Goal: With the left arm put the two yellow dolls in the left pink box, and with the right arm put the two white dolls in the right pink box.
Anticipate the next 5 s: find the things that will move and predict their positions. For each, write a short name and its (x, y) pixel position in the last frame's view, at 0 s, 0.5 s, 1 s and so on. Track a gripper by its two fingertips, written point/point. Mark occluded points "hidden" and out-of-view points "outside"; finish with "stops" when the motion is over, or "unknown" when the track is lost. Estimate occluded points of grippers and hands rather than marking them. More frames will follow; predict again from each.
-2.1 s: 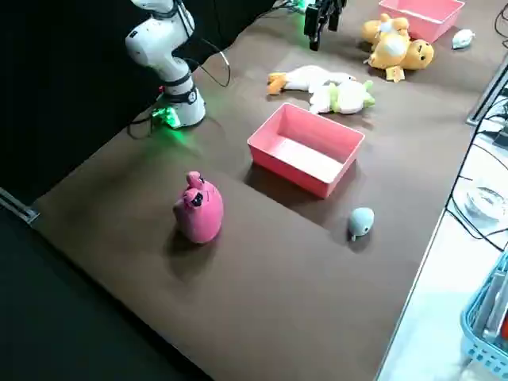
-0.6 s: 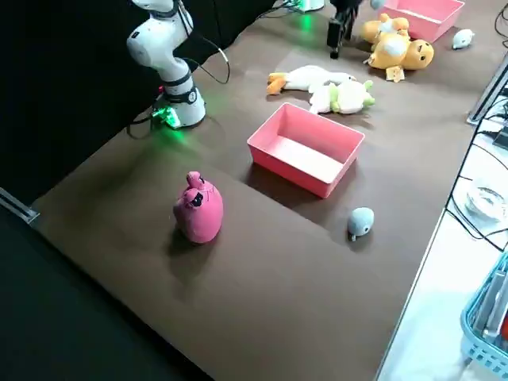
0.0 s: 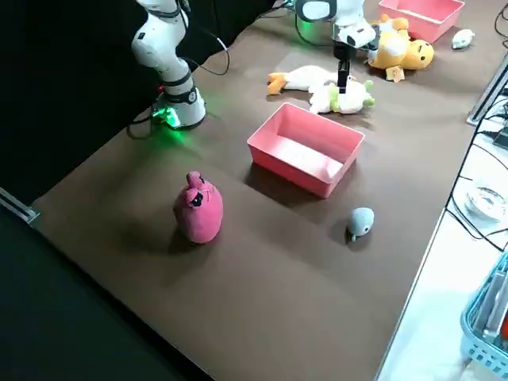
white and green plush doll: (342, 98) (342, 98) (341, 97) (340, 95) (338, 92) (329, 99) (312, 115) (304, 127) (301, 136) stops
small yellow plush doll: (384, 29) (385, 30) (387, 27) (391, 18) (396, 10) (402, 6) (411, 6) stops
left gripper: (342, 93)/(344, 73) (339, 98)/(341, 79) (336, 100)/(338, 84) (334, 98)/(337, 84) (331, 96)/(336, 85) (322, 103)/(329, 94) (308, 120)/(315, 111) (304, 119)/(311, 108) (307, 105)/(315, 91) (309, 96)/(315, 81) (309, 89)/(312, 75)

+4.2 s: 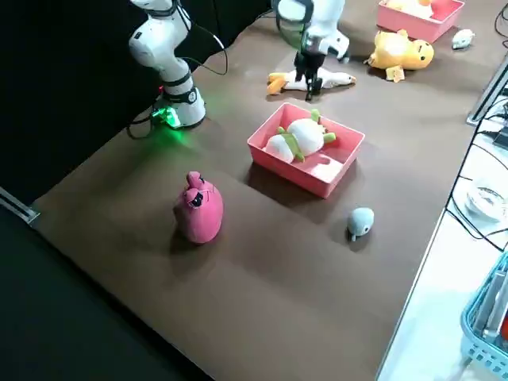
white plush goose: (309, 80) (309, 80) (309, 81) (310, 80) (319, 74) (326, 78) (328, 120) (331, 138) (335, 148) (342, 148) (342, 148)
large yellow plush doll: (400, 54) (400, 54) (400, 54) (400, 54) (401, 54) (401, 54) (402, 54) (406, 32) (411, 12) (416, 2) (422, 2)
left gripper: (309, 100)/(316, 84) (309, 93)/(314, 78) (309, 86)/(311, 72) (312, 79)/(312, 66) (321, 71)/(324, 61) (330, 73)/(334, 65) (333, 115)/(339, 107) (335, 138)/(341, 130) (340, 148)/(344, 137) (357, 128)/(351, 108) (335, 74)/(344, 53)
right gripper: outside outside outside (414, 45)/(422, 35) (416, 49)/(422, 37) (418, 51)/(423, 39) (419, 51)/(423, 40) (423, 26)/(425, 18) (426, 5)/(427, 0) outside outside

